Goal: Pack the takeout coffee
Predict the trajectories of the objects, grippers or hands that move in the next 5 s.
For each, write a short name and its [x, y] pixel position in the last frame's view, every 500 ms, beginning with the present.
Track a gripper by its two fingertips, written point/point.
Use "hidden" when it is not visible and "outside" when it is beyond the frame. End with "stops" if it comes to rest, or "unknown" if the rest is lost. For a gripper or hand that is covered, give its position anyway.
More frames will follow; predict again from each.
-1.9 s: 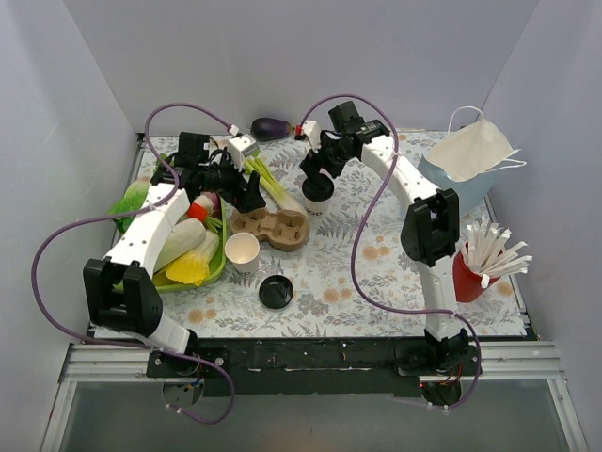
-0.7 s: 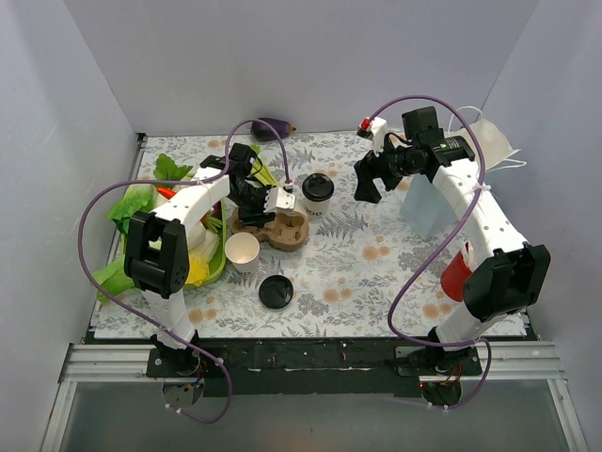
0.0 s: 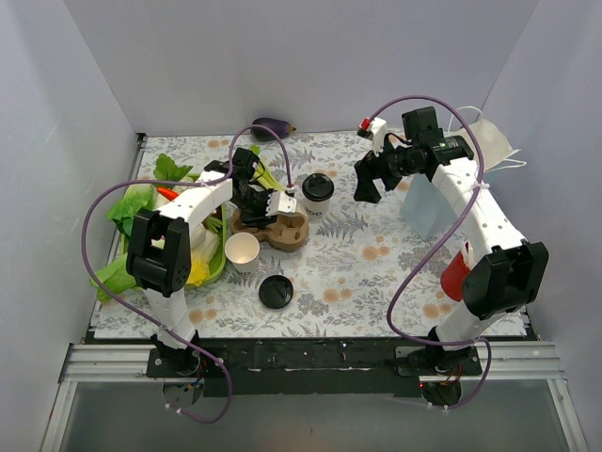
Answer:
light blue paper bag: [453, 181] [453, 181] [453, 181] [453, 181] [453, 181] [453, 181] [437, 195] [388, 218] [374, 227] stops
brown pulp cup carrier: [270, 227] [270, 227] [270, 225] [269, 217] [276, 196] [282, 185] [282, 183] [283, 183] [282, 182] [280, 186] [278, 191]
robot's left gripper: [266, 219]/[265, 229] [267, 216]/[265, 231] [267, 220]/[265, 230] [265, 210]/[265, 220] [270, 192]/[273, 202] [276, 180]/[280, 189] [275, 182]/[280, 191] [275, 183]/[280, 192] [275, 181]/[280, 190] [274, 183]/[279, 192] [272, 191]/[277, 199]
robot's right gripper: [355, 197]/[372, 177] [355, 197]/[372, 178] [356, 197]/[373, 178] [356, 197]/[372, 178] [387, 155]/[412, 135] [422, 177]/[448, 161] [427, 191]/[427, 191] [389, 216]/[389, 216] [355, 193]/[363, 177] [400, 153]/[412, 131] [381, 178]/[384, 153]

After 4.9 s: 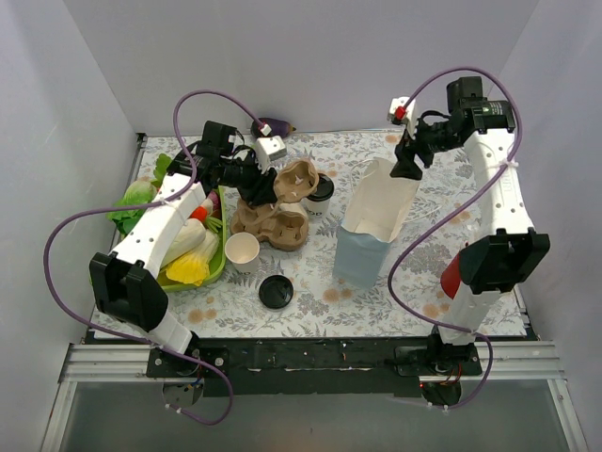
light blue paper bag: [373, 225] [365, 228] [364, 230] [363, 232] [363, 233] [355, 235] [363, 251] [351, 247] [347, 247] [346, 248] [345, 252]
brown pulp cup carrier: [278, 191] [278, 190] [278, 191] [278, 191] [278, 191] [286, 178] [307, 169] [335, 180] [346, 191] [351, 201] [350, 205]
robot's left gripper: [272, 191]/[277, 199] [272, 190]/[277, 199] [272, 191]/[277, 200] [272, 191]/[277, 200] [272, 191]/[277, 200] [279, 179]/[284, 188] [297, 171]/[302, 180] [325, 179]/[327, 192] [341, 187]/[342, 200] [339, 201]/[340, 214] [339, 210]/[340, 222]
robot's right gripper: [390, 175]/[396, 151] [360, 185]/[358, 159] [361, 186]/[357, 158] [360, 185]/[354, 157] [359, 188]/[354, 174] [369, 189]/[369, 189] [391, 216]/[391, 216] [388, 220]/[388, 220] [384, 219]/[384, 219] [380, 222]/[383, 213] [385, 208]/[396, 187]

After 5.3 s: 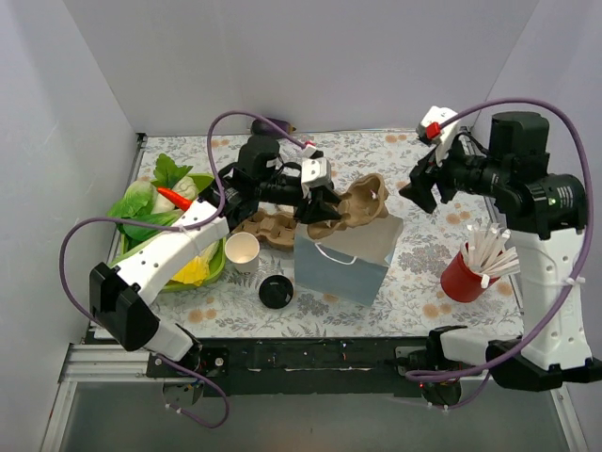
brown pulp cup carrier: [350, 207] [346, 210] [343, 229] [343, 239] [343, 244] [340, 250] [340, 254] hidden hidden hidden hidden
robot's left gripper: [341, 203]/[342, 216] [339, 205]/[338, 216] [336, 224]/[334, 235] [334, 235]/[332, 246] [337, 242]/[334, 253] [332, 252]/[330, 262] [330, 260]/[328, 270] [331, 263]/[329, 274] [337, 252]/[335, 275] [345, 239]/[343, 267] [344, 233]/[350, 262]
robot's right gripper: [400, 190]/[418, 163] [408, 173]/[433, 150] [405, 173]/[430, 151] [400, 178]/[422, 156] [396, 181]/[417, 159] [391, 186]/[411, 165] [390, 189]/[409, 168] [390, 189]/[409, 169] [388, 194]/[407, 173] [381, 203]/[396, 184] [389, 216]/[405, 198]

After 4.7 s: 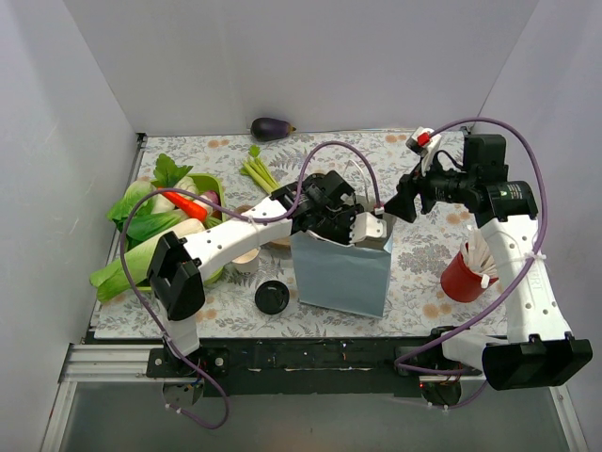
light blue paper bag: [342, 260] [343, 258] [343, 255] [342, 262] [342, 262] [348, 262] [366, 261] [384, 260] stops
brown pulp cup carrier: hidden hidden hidden [340, 272] [340, 273] [346, 272] [363, 270] [380, 268] hidden hidden hidden
robot's left gripper: [344, 238]/[343, 266] [345, 233]/[353, 261] [364, 176]/[376, 205] [286, 121]/[311, 145] [270, 142]/[294, 157] [275, 149]/[298, 165] [286, 159]/[302, 181] [310, 165]/[320, 188] [306, 161]/[321, 183] [310, 172]/[326, 192] [314, 176]/[328, 194]
robot's right gripper: [382, 206]/[397, 188] [391, 216]/[408, 198] [384, 207]/[398, 188] [375, 199]/[383, 178] [360, 240]/[360, 217] [369, 224]/[369, 224] [398, 231]/[398, 231] [404, 228]/[404, 228] stops

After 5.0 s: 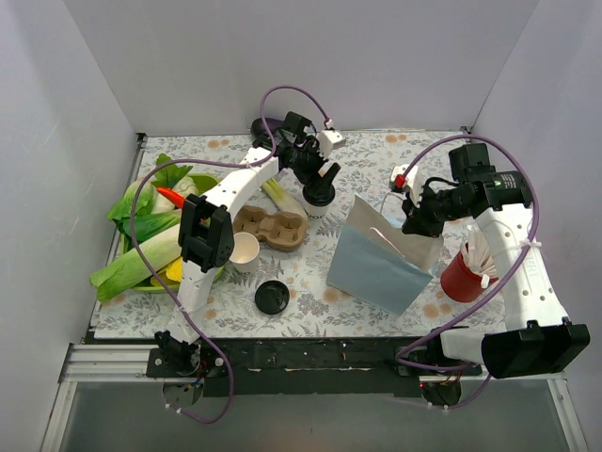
robot's left gripper: [314, 176]/[329, 194] [311, 185]/[326, 196] [299, 187]/[316, 192] [291, 184]/[297, 209] [319, 164]/[312, 196] [330, 174]/[321, 203] [332, 169]/[328, 199] [334, 168]/[337, 195] [331, 170]/[337, 195] [331, 172]/[338, 195] [319, 186]/[331, 204]

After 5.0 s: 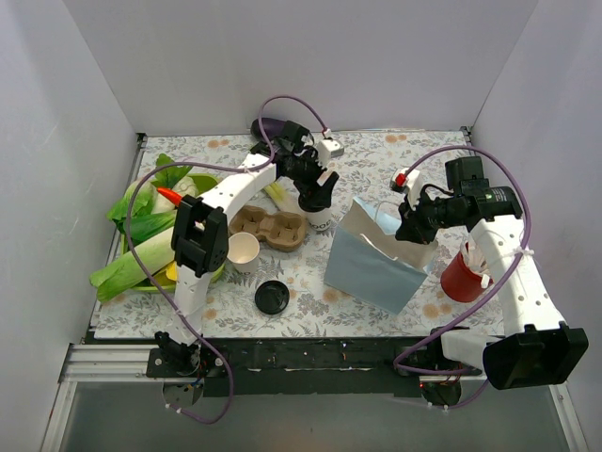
robot's left gripper: [316, 188]/[331, 206] [311, 196]/[334, 211] [319, 188]/[332, 214] [329, 181]/[320, 212] [328, 192]/[315, 221] [329, 195]/[317, 223] [330, 190]/[318, 218] [329, 193]/[318, 221] [326, 196]/[317, 221] [326, 192]/[322, 214] [322, 195]/[324, 214]
robot's right gripper: [396, 236]/[397, 235] [396, 236]/[397, 235] [397, 237]/[398, 236] [398, 238]/[398, 237] [399, 242]/[399, 241] [398, 242]/[399, 241] [397, 243]/[398, 241] [397, 243]/[398, 241] [397, 242]/[398, 241] [397, 240]/[398, 239] [393, 232]/[408, 210]

